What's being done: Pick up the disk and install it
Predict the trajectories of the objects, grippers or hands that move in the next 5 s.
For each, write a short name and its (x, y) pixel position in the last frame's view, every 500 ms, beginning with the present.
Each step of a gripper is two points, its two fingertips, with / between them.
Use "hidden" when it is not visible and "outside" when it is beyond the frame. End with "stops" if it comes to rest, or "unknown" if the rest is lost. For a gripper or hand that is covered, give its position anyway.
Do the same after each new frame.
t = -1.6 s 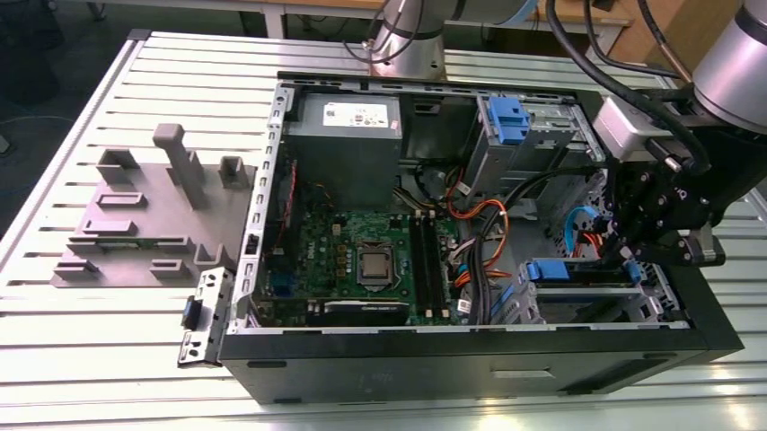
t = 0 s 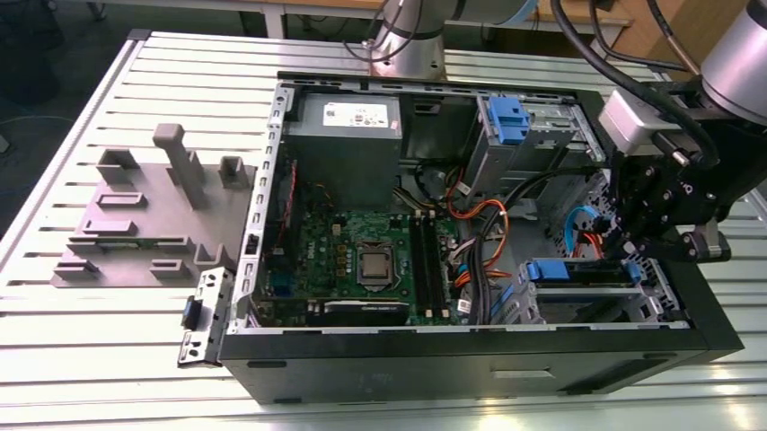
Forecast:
gripper: (613, 252)/(616, 257) (614, 255)/(617, 260) (614, 255)/(617, 260) (614, 255)/(617, 260) (611, 255)/(614, 260) (600, 255)/(602, 260) (594, 255)/(597, 260) (595, 254)/(598, 259) (599, 249)/(602, 255) (603, 244)/(605, 249) (607, 236)/(610, 241)

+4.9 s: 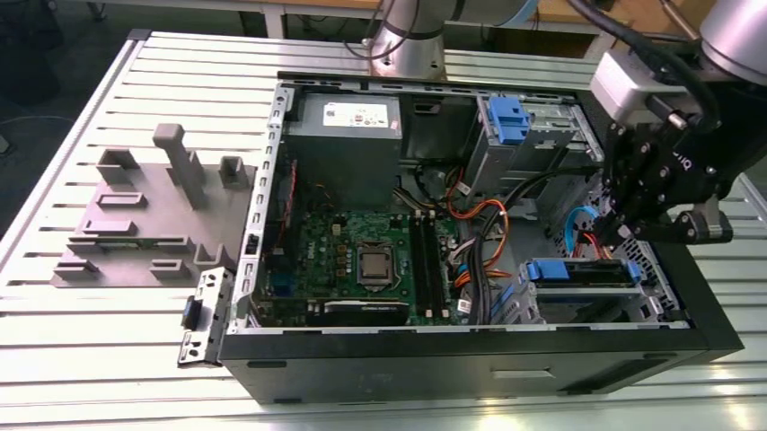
gripper: (606, 237)/(609, 243) (610, 230)/(613, 235) (608, 221)/(611, 227) (603, 212)/(606, 217) (603, 208)/(606, 213) (599, 208)/(607, 220) (592, 206)/(605, 226) stops

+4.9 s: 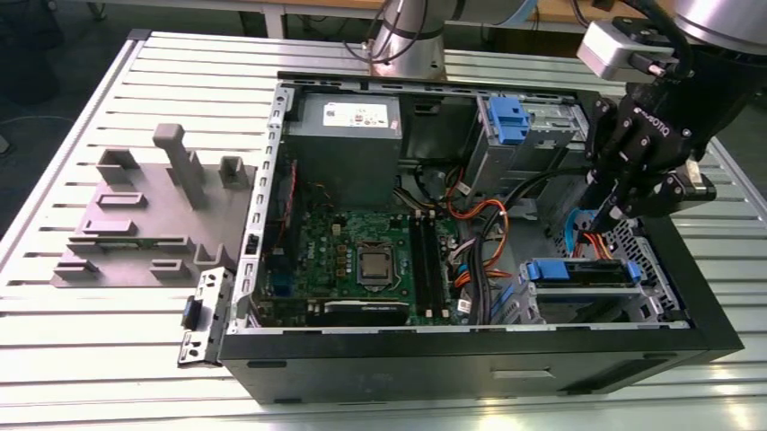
gripper: (589, 209)/(601, 228) (589, 212)/(599, 228) (592, 218)/(595, 222) (593, 221)/(597, 226) (592, 228)/(596, 233) (592, 228)/(595, 233) (593, 228)/(596, 233) (593, 228)/(596, 233) (592, 233)/(595, 238) (591, 242)/(594, 248) (590, 243)/(593, 248)

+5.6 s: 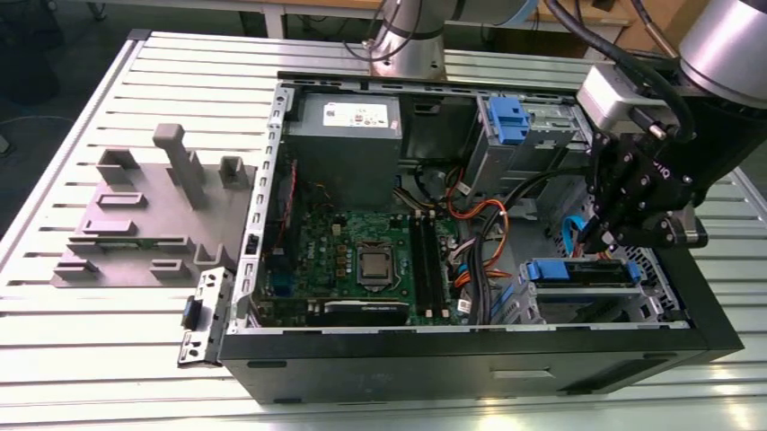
gripper: (590, 242)/(593, 248) (591, 247)/(593, 253) (592, 253)/(595, 259) stops

